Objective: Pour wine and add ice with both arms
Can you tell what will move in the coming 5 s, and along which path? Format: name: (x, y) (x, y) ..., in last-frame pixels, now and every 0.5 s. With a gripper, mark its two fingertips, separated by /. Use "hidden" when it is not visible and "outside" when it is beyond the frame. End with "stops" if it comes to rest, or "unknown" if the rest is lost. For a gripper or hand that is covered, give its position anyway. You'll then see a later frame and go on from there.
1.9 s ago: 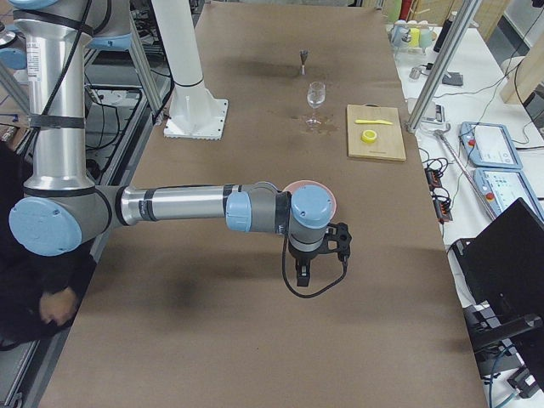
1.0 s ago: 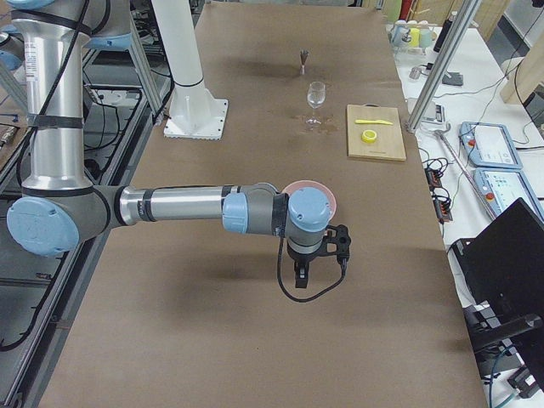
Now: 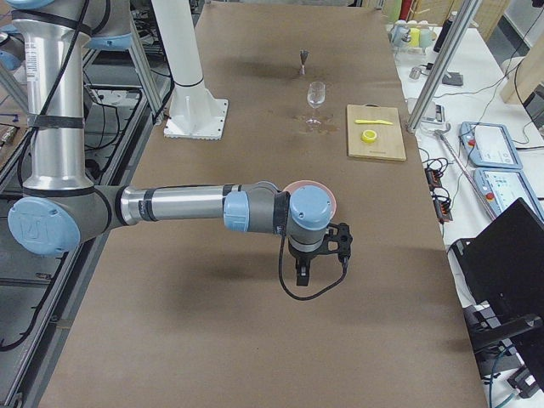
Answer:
robot's left gripper: outside outside outside outside outside outside outside/(301, 6) (292, 20)/(296, 26) (285, 37)/(290, 45) (283, 47)/(288, 56) (289, 55)/(294, 65)

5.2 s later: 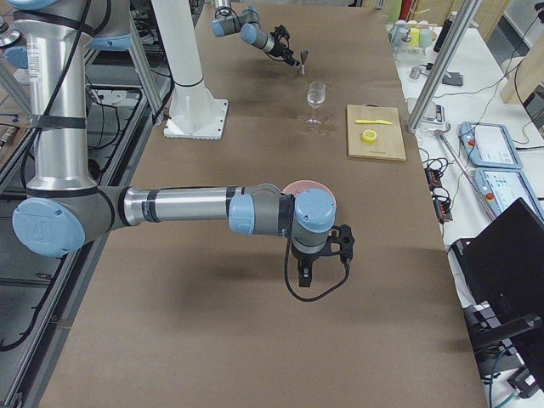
steel jigger: (303, 62) (303, 62) (303, 62) (303, 62) (303, 62) (303, 62) (306, 58) (309, 53) (312, 50) stops
robot's left gripper: (290, 56)/(295, 66) (293, 57)/(298, 68) (294, 62)/(300, 72) (296, 61)/(302, 71) (298, 59)/(304, 69) (300, 59)/(305, 68) (304, 61)/(306, 64) (310, 52)/(312, 54) (315, 45)/(317, 48) (319, 44)/(320, 48) (314, 55)/(313, 58)

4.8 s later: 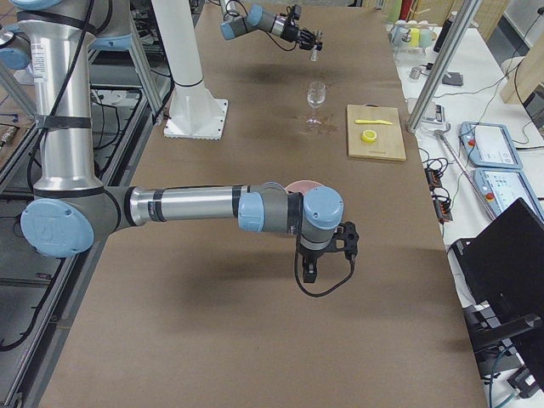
steel jigger: (316, 46) (309, 54) (302, 61) (306, 59) (309, 59) (311, 60) (312, 60) (313, 58) (314, 56) stops
robot's left gripper: (318, 48)/(318, 51) (307, 63)/(305, 66) (305, 67)/(302, 70) (311, 65)/(307, 68) (311, 67)/(307, 72) (311, 69)/(307, 73) (311, 68)/(307, 72) (312, 67)/(307, 71) (313, 58)/(308, 63) (316, 55)/(311, 60) (317, 54)/(312, 59)

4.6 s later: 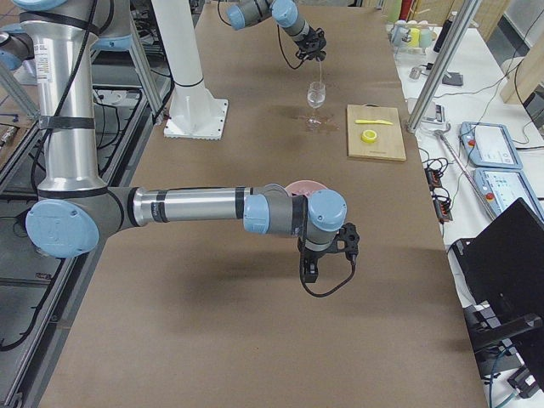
steel jigger: (317, 54) (316, 52) (315, 50) (315, 50) (316, 50) (318, 51) (321, 51) (323, 53) (319, 59) (315, 62) (311, 65)
robot's left gripper: (316, 54)/(312, 59) (316, 54)/(312, 59) (315, 52)/(310, 57) (316, 53)/(312, 58) (321, 51)/(319, 56) (320, 55)/(318, 60) (321, 58)/(320, 61) (324, 55)/(325, 58) (320, 60)/(321, 63) (315, 65)/(315, 68) (312, 66)/(312, 69)

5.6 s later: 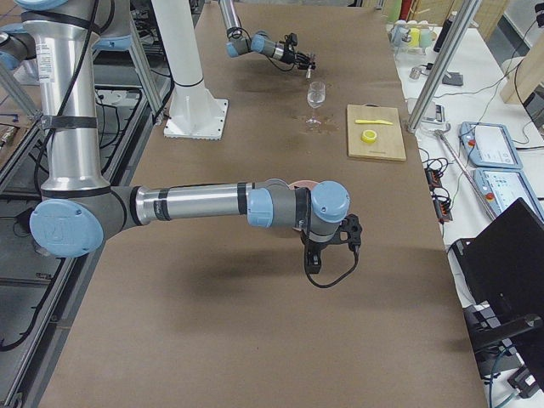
robot's left gripper: (311, 67)/(312, 70) (311, 68)/(312, 71) (310, 67)/(311, 72) (308, 64)/(309, 73) (298, 63)/(299, 72) (289, 65)/(288, 73) (283, 50)/(281, 59) (295, 31)/(292, 42) (316, 10)/(312, 23) outside/(320, 9) outside/(327, 7)
robot's right gripper: (309, 237)/(310, 267) (309, 237)/(310, 267) (309, 237)/(310, 267) (309, 237)/(310, 267) (309, 237)/(311, 266) (310, 236)/(312, 266) (310, 229)/(313, 257) (310, 206)/(318, 232) (318, 184)/(326, 207) (315, 178)/(323, 199) (308, 187)/(315, 206)

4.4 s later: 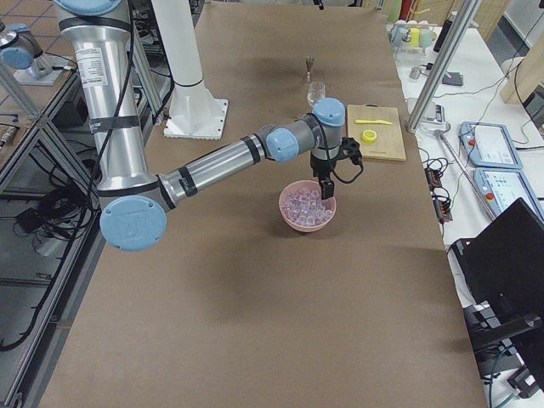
clear ice cube: (307, 210) (307, 210) (307, 210) (307, 210) (307, 210) (307, 210) (307, 209) (307, 207) (307, 205) (312, 184) (321, 147)
robot's left gripper: outside/(318, 11) outside/(327, 7) outside/(328, 7) outside/(328, 7) outside/(329, 7) outside/(329, 7) outside/(330, 7) outside/(330, 7) outside/(331, 5) outside/(331, 4) outside
robot's right gripper: (316, 178)/(324, 199) (310, 184)/(317, 204) (307, 194)/(313, 213) (307, 197)/(312, 215) (306, 201)/(311, 216) (305, 201)/(309, 216) (305, 203)/(308, 215) (304, 204)/(307, 215) (304, 205)/(306, 212) (309, 187)/(311, 194) (325, 146)/(328, 153)

